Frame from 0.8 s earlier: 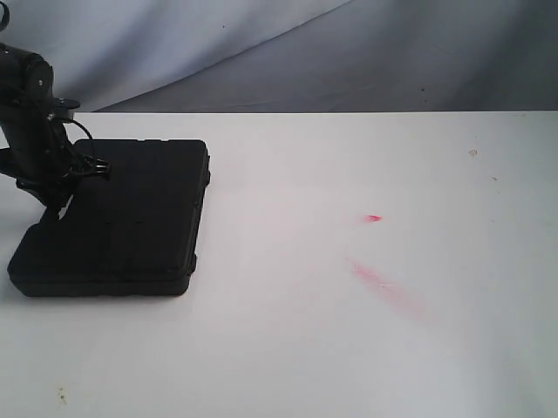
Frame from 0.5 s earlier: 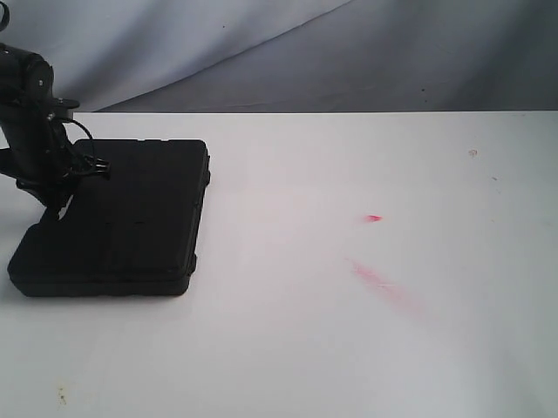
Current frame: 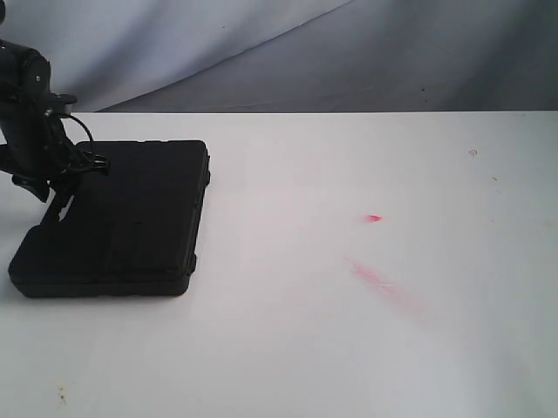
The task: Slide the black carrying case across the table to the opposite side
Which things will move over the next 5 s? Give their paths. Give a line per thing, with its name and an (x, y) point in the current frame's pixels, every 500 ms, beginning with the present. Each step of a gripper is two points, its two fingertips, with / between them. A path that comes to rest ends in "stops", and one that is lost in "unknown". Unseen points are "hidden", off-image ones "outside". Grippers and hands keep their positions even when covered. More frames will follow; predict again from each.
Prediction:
robot's left gripper: (52, 198)/(72, 198) (52, 196)/(72, 196) (39, 90)/(61, 87) outside outside outside outside outside outside stops

